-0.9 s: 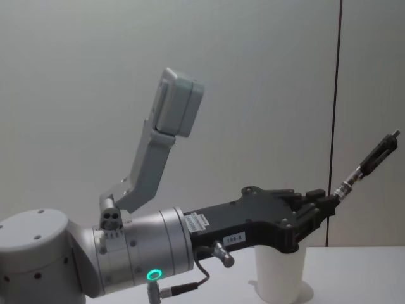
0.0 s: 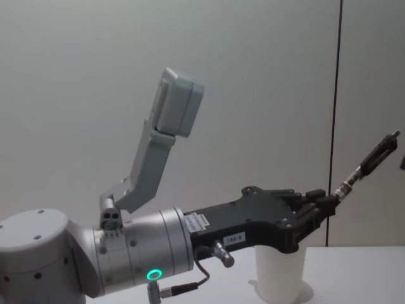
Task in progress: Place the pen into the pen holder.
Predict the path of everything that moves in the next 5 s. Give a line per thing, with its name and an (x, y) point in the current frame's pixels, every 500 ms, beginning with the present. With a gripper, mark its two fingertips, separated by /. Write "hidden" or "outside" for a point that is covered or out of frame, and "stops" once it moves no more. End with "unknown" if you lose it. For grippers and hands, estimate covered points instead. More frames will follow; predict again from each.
black retractable pen: (352, 180) (352, 180) (352, 180) (352, 180) (352, 180) (352, 180) (352, 179) (353, 176) (353, 170) (352, 167) (353, 162)
left gripper: (323, 193)/(337, 201) (323, 193)/(337, 201) (323, 193)/(337, 201) (323, 193)/(337, 201) (323, 193)/(337, 201) (323, 193)/(337, 201) (323, 193)/(337, 201) (323, 193)/(337, 201) (320, 192)/(341, 206) (314, 189)/(352, 216) (309, 186)/(357, 220)
right gripper: (402, 163)/(404, 201) (382, 149)/(404, 186) (368, 149)/(394, 189) (361, 149)/(387, 191) (357, 142)/(384, 184) (357, 139)/(382, 178) (362, 143)/(375, 167) (366, 143)/(372, 158) (367, 138)/(373, 152) (365, 135)/(371, 148) (364, 128)/(370, 140)

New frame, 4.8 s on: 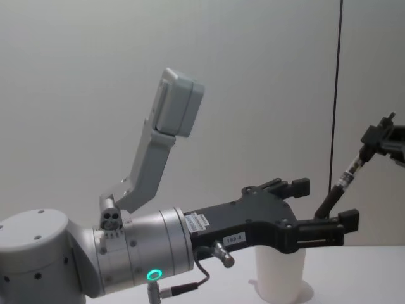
black retractable pen: (353, 168) (353, 154) (353, 140) (348, 133) (336, 137) (324, 142) (316, 150) (311, 160) (304, 179) (297, 201) (291, 227)
right gripper: (364, 134)/(371, 146) (363, 120)/(369, 131) (361, 106)/(366, 116) (354, 100)/(360, 108) (340, 105)/(346, 112) (327, 111)/(332, 117) (318, 120)/(323, 125) (312, 132)/(317, 136) (303, 142)/(309, 145) (296, 150)/(302, 153) (290, 154)/(297, 156)

